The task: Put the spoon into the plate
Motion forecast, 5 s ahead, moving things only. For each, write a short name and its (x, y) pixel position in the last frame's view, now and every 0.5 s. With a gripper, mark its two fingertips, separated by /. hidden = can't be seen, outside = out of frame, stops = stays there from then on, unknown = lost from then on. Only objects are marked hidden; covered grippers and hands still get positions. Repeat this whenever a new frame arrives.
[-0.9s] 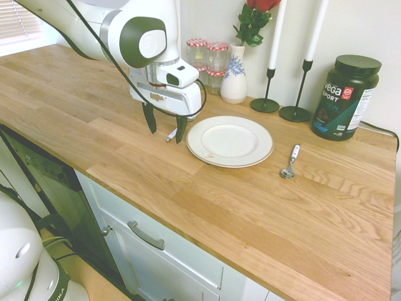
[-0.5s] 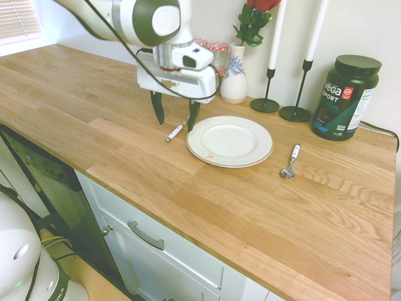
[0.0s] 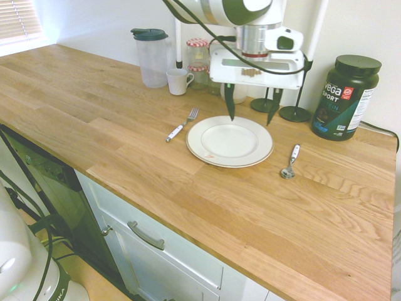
metal spoon with white handle: (291, 162) (291, 162) (291, 162) (291, 162) (291, 162) (290, 162) (289, 162) (290, 160) (265, 120) (249, 132) (233, 143)
gripper: (265, 122)/(234, 117) (304, 143)/(273, 137) (320, 150)/(289, 144) (314, 153)/(285, 146) (307, 155)/(279, 148) (300, 152)/(282, 147) (297, 151)/(287, 148) (298, 147)/(296, 147) (277, 110)/(276, 110) (247, 125)/(246, 125) (240, 131)/(239, 130)

